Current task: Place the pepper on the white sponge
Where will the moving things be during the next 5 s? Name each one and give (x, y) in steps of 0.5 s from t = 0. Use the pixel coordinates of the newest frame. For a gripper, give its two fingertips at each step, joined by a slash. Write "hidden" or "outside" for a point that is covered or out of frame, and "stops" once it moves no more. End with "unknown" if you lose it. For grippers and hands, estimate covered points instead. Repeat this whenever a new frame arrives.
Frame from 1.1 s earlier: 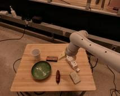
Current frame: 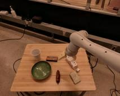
dark red pepper: (58, 77) (58, 77) (58, 77) (58, 77) (58, 77) (58, 77) (58, 77) (59, 76) (64, 73) (75, 73) (79, 77)
robot's right gripper: (73, 62)/(60, 62) (73, 62)/(60, 62) (73, 62)/(60, 62) (71, 63)/(59, 63) (70, 69)/(57, 71) (66, 74)/(54, 76) (64, 75)/(52, 78) (60, 77)/(55, 78) (65, 72)/(60, 73) (78, 73)/(73, 72) (81, 77)/(76, 78)

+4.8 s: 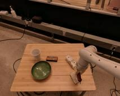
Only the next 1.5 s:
dark red pepper: (79, 76) (79, 78) (77, 79) (69, 81)
robot's right gripper: (80, 75)/(75, 76) (81, 78)/(76, 80) (83, 75)/(72, 80) (81, 73)/(70, 77)

